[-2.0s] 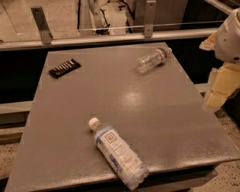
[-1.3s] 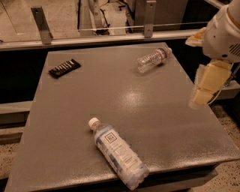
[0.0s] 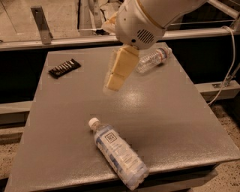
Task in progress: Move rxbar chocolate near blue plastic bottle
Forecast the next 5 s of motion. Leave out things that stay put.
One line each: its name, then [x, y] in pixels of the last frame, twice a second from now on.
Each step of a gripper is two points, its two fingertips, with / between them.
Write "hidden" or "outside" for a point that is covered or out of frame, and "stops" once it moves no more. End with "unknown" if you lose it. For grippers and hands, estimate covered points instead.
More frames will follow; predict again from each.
robot gripper: [108, 92]/[103, 27] [92, 90]/[91, 31] [73, 90]/[77, 39] [61, 88]/[69, 44] [62, 87]/[71, 49] [62, 86]/[73, 52] [60, 84]/[73, 55] [56, 80]/[66, 59] [56, 77]/[63, 61] [56, 76]/[61, 65] [56, 75]/[60, 66]

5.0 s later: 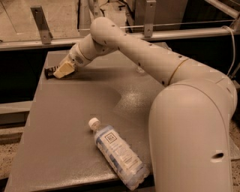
black rxbar chocolate bar: [61, 71] [62, 70] [64, 69] [66, 67] [69, 65] [80, 77] [89, 91] [95, 97] [101, 103] [108, 108] [114, 110]
robot gripper: [56, 75]/[60, 66] [58, 74]/[62, 64] [60, 73]/[63, 63] [63, 71]/[66, 61] [66, 69]/[69, 58] [77, 82]/[79, 69] [86, 96]/[87, 82] [93, 103]/[93, 88] [101, 109]/[100, 94] [108, 114]/[106, 98] [114, 116]/[113, 100]

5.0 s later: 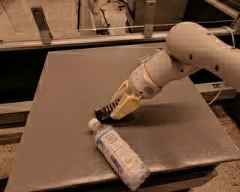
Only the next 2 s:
black rxbar chocolate bar: [114, 110] [118, 109] stops
robot gripper: [114, 116]/[113, 100] [118, 114]/[117, 95] [127, 110]/[128, 82] [140, 104]/[142, 65] [153, 98]/[157, 48]

